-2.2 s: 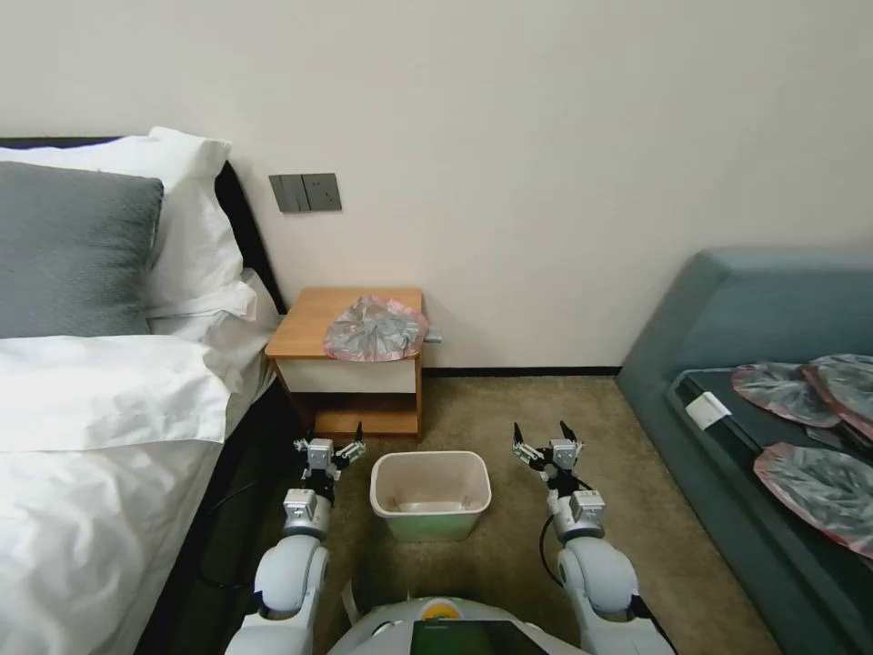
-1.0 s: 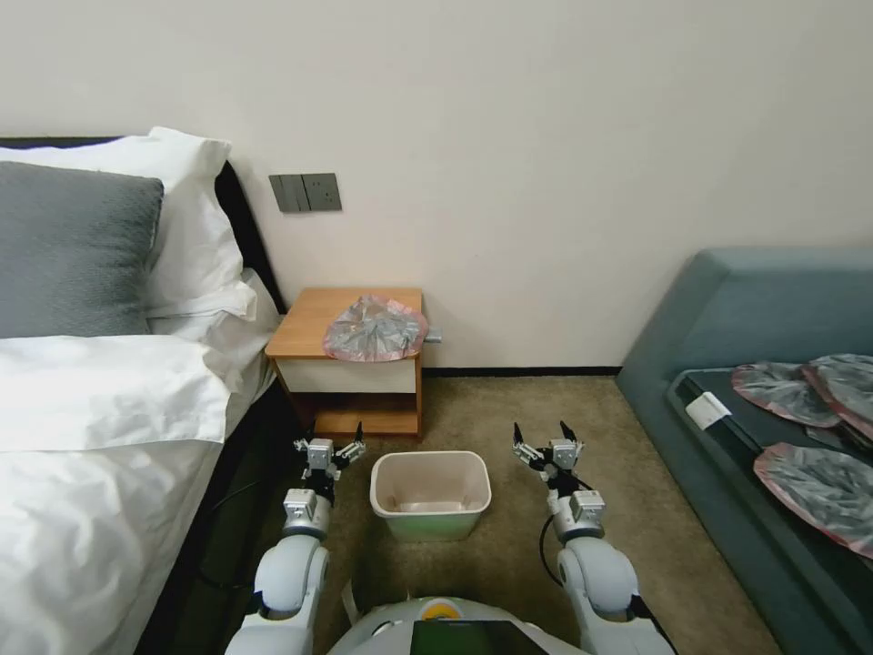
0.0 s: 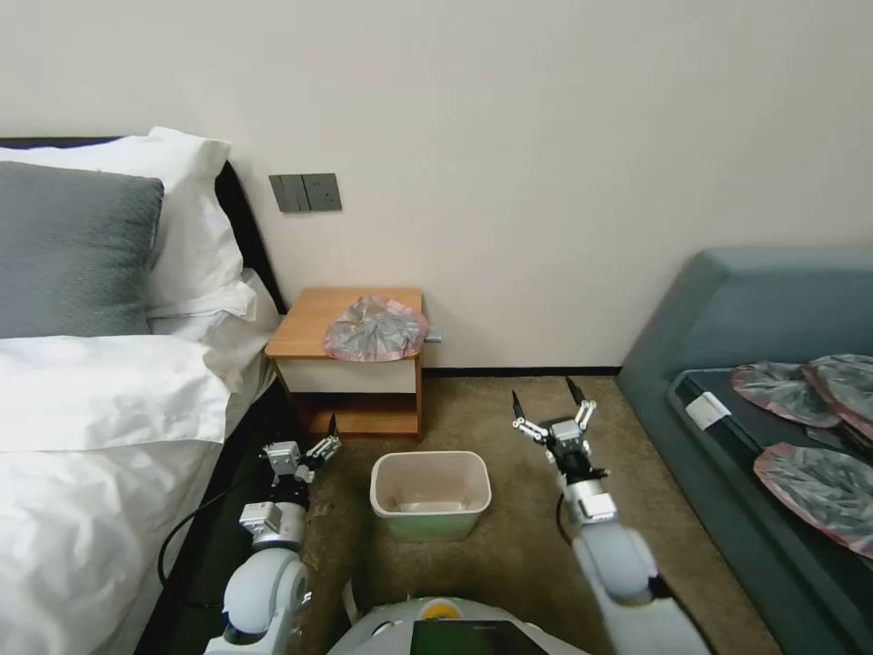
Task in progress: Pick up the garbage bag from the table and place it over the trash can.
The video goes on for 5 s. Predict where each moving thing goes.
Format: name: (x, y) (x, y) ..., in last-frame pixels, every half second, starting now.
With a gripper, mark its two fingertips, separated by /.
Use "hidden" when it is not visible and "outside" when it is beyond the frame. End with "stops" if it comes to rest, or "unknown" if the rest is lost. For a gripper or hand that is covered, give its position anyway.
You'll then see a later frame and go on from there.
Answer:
gray garbage bag with pink rim: (377, 330) (377, 330) (377, 330) (377, 330) (377, 330) (375, 331) (377, 336) (378, 376) (378, 425) (378, 473) (383, 489)
left gripper: (281, 419)/(334, 413) (277, 415)/(327, 409) (278, 415)/(329, 410) (273, 419)/(323, 414) (269, 424)/(320, 417) (268, 423)/(318, 416) (251, 420)/(303, 413) (247, 417)/(297, 409) (248, 415)/(295, 406) (248, 413)/(294, 402) (254, 410)/(298, 400)
right gripper: (513, 389)/(566, 375) (467, 364)/(496, 332) (440, 355)/(453, 324) (431, 347)/(440, 326) (424, 338)/(428, 328) (423, 337)/(426, 332) (428, 343)/(431, 338) (431, 377)/(434, 373) (433, 418)/(436, 414) (435, 458)/(438, 456) (443, 475)/(447, 458)

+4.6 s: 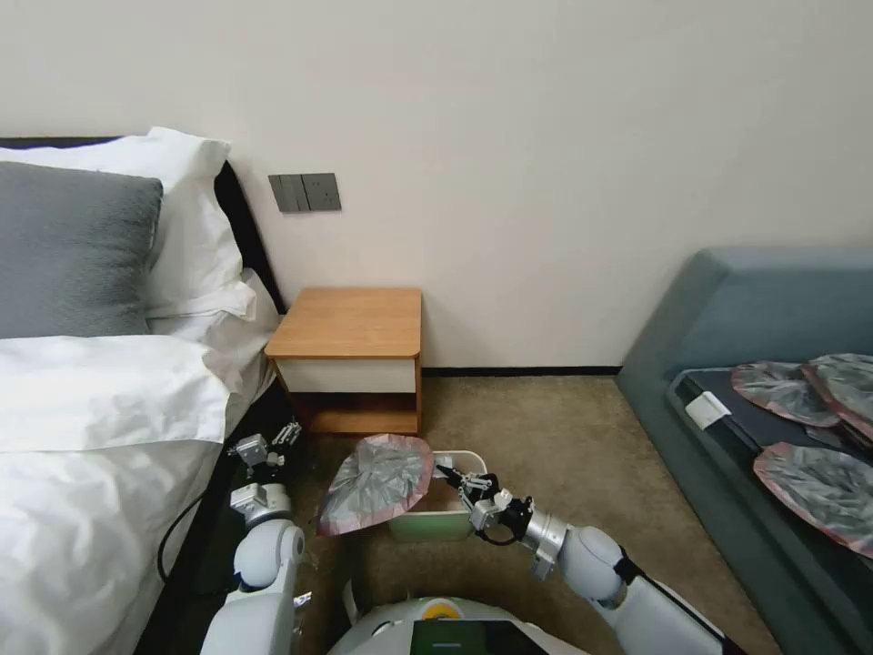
gray garbage bag with pink rim: (378, 483) (385, 491) (392, 491) (396, 490) (398, 490) (398, 490) (400, 490) (398, 491) (397, 493) (393, 495) (393, 472)
pale green trash can: (431, 494) (431, 494) (431, 494) (431, 494) (431, 494) (431, 494) (431, 494) (428, 496) (424, 498) (420, 501) (416, 470)
left gripper: (248, 412)/(293, 401) (255, 410)/(299, 400) (256, 408)/(305, 401) (298, 425)/(350, 421) (343, 452)/(390, 452) (356, 469)/(397, 472) (353, 472)/(389, 473) (359, 477)/(383, 478) (364, 482)/(378, 483) (367, 486)/(372, 487) (359, 450)/(365, 450)
right gripper: (435, 467)/(438, 464) (445, 477)/(449, 456) (481, 479)/(489, 438) (499, 469)/(514, 421) (496, 462)/(516, 414) (492, 463)/(513, 416) (496, 461)/(517, 415) (497, 462)/(519, 415) (498, 463)/(521, 416) (499, 464)/(521, 416) (458, 436)/(493, 395)

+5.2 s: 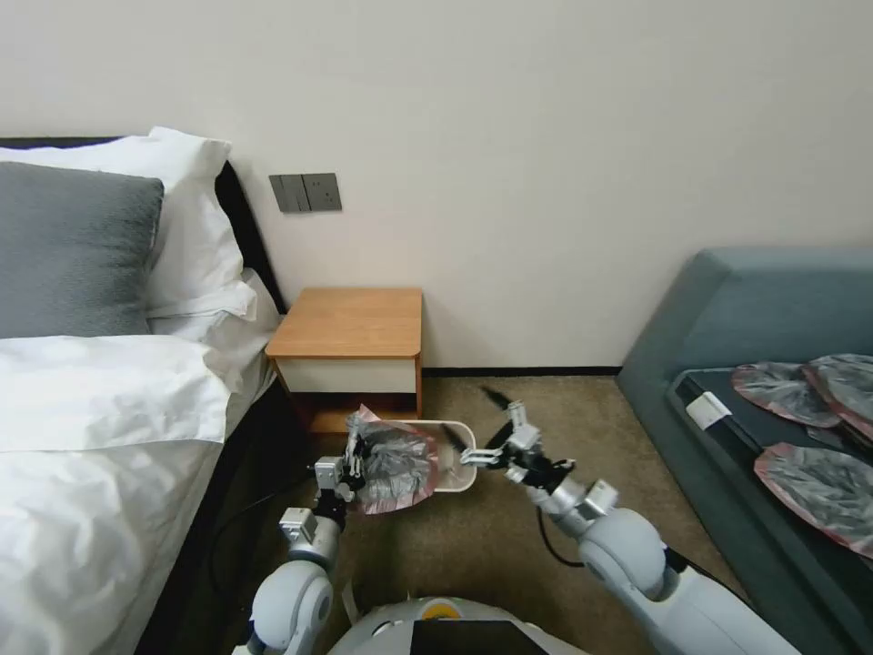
gray garbage bag with pink rim: (393, 463) (394, 458) (396, 458) (397, 461) (397, 461) (394, 463) (397, 445) (401, 433) (396, 433) (394, 430) (393, 426)
pale green trash can: (415, 457) (412, 454) (415, 454) (418, 457) (420, 458) (412, 458) (407, 448) (404, 439) (396, 435) (391, 433) (389, 430)
left gripper: (356, 435)/(362, 435) (353, 431)/(359, 431) (355, 431)/(360, 431) (357, 433)/(362, 433) (358, 435)/(364, 435) (354, 435)/(360, 435) (344, 432)/(351, 433) (336, 426)/(342, 427) stops
right gripper: (442, 424)/(482, 386) (386, 446)/(424, 416) (397, 453)/(432, 430) (400, 443)/(429, 429) (409, 438)/(419, 433) (417, 440)/(422, 437) (434, 419)/(438, 416) (461, 407)/(467, 401) (463, 421)/(474, 408) (457, 421)/(483, 403) (439, 416)/(480, 400)

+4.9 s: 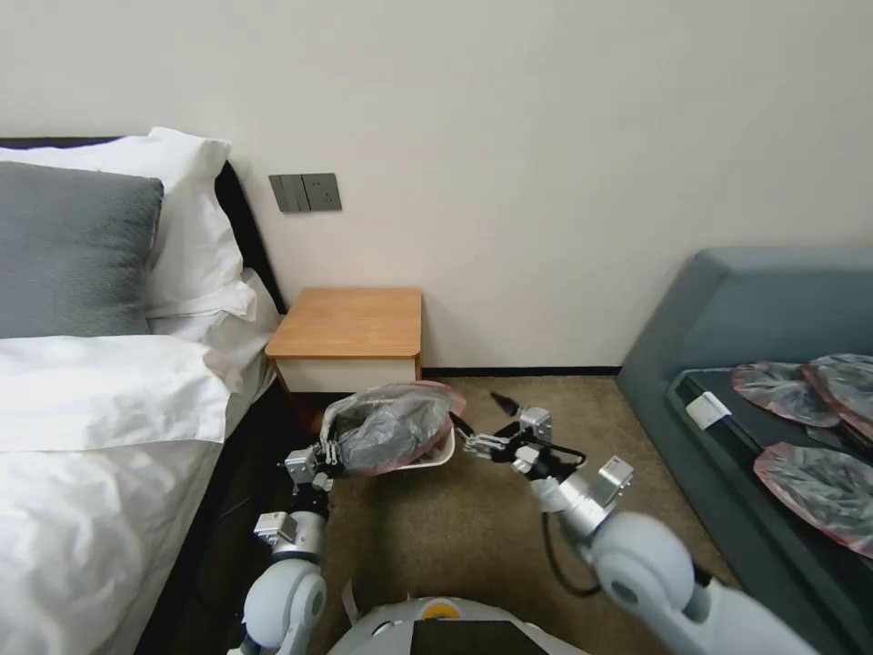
pale green trash can: (389, 431) (390, 426) (391, 425) (393, 424) (394, 426) (387, 426) stops
left gripper: (330, 423)/(337, 424) (330, 419)/(337, 419) (331, 417)/(338, 417) (333, 416)/(340, 416) (334, 418)/(341, 418) (329, 418)/(336, 418) (321, 416)/(328, 416) (314, 413)/(321, 413) (316, 413)/(323, 413) stops
right gripper: (449, 412)/(490, 392) (400, 431)/(442, 434) (399, 431)/(439, 433) (400, 431)/(438, 433) (405, 426)/(428, 430) (413, 429)/(419, 430) (422, 439)/(427, 439) (435, 446)/(441, 446) (460, 445)/(465, 444) (447, 455)/(472, 432) (448, 434)/(488, 400)

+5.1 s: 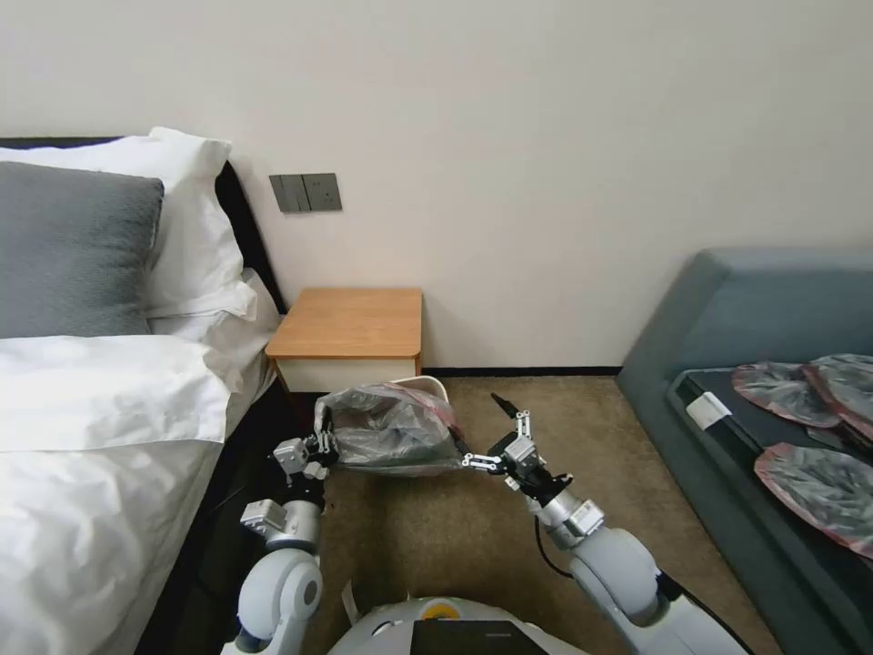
gray garbage bag with pink rim: (389, 431) (393, 433) (397, 434) (399, 432) (405, 429) (412, 426) (418, 426) (409, 418) (390, 426) (396, 437) (404, 446)
pale green trash can: (383, 423) (389, 426) (393, 429) (395, 429) (401, 427) (408, 426) (416, 426) (409, 418) (390, 427) (396, 439) (404, 448)
left gripper: (322, 408)/(329, 408) (327, 409)/(334, 409) (331, 411)/(338, 411) (334, 412)/(341, 412) (338, 410)/(345, 410) (342, 407)/(349, 407) (349, 406)/(356, 406) (341, 402)/(348, 402) (329, 408)/(336, 408) (340, 418)/(346, 418) (351, 424)/(357, 426)
right gripper: (449, 429)/(491, 393) (439, 430)/(476, 394) (452, 419)/(468, 392) (459, 406)/(464, 398) (467, 398)/(470, 394) (473, 390)/(477, 388) (486, 395)/(490, 392) (485, 397)/(490, 389) (486, 393)/(513, 377) (424, 411)/(453, 385) (420, 429)/(431, 423)

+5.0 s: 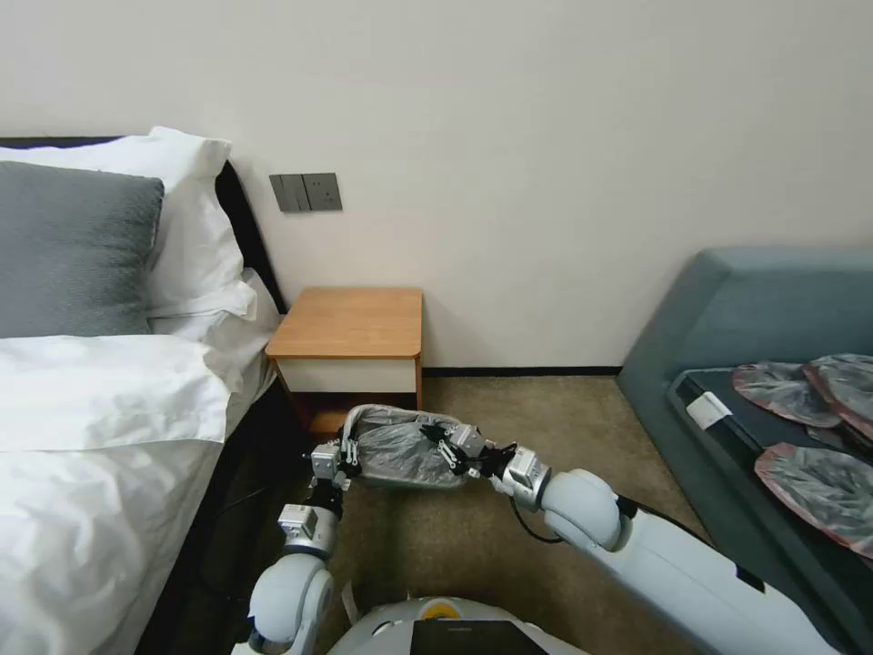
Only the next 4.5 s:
gray garbage bag with pink rim: (404, 446) (411, 450) (417, 456) (420, 458) (415, 456) (421, 472) (423, 485) stops
pale green trash can: (404, 448) (411, 452) (417, 458) (420, 461) (415, 459) (420, 475) (421, 488) stops
left gripper: (351, 424)/(357, 426) (357, 428)/(363, 430) (365, 433)/(371, 434) (367, 435)/(373, 436) (358, 437)/(365, 439) (364, 452)/(371, 454) (367, 465)/(374, 466) (364, 468)/(376, 469) (356, 465)/(383, 464) (309, 444)/(356, 440)
right gripper: (420, 429)/(431, 423) (407, 438)/(416, 431) (391, 441)/(401, 434) (390, 444)/(400, 436) (415, 436)/(427, 428) (448, 418)/(463, 403) (443, 427)/(474, 400) (434, 440)/(474, 403) (435, 437)/(475, 401) (485, 436)/(532, 425)

